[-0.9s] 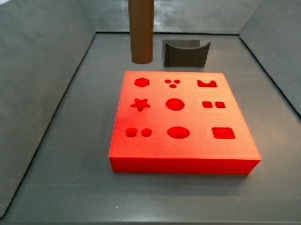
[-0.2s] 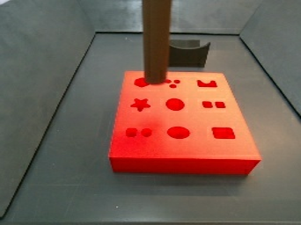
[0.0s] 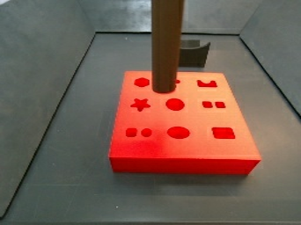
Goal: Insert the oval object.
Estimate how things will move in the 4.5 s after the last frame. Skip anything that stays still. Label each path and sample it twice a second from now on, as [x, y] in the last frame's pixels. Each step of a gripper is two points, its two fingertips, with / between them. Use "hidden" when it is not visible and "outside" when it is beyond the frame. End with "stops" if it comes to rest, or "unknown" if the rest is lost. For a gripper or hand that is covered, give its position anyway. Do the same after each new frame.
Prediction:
brown oval peg: [167, 26] [182, 39] [196, 51] [198, 55] [197, 67] [198, 81] [192, 86] [188, 89] [188, 95] [185, 110]
gripper: outside outside [220, 14]/[180, 13] [220, 21]/[181, 20] [221, 37]/[186, 36] [220, 54]/[187, 52] [211, 60]/[179, 57] [209, 64]/[177, 61] [208, 72]/[178, 69] [201, 95]/[174, 92]

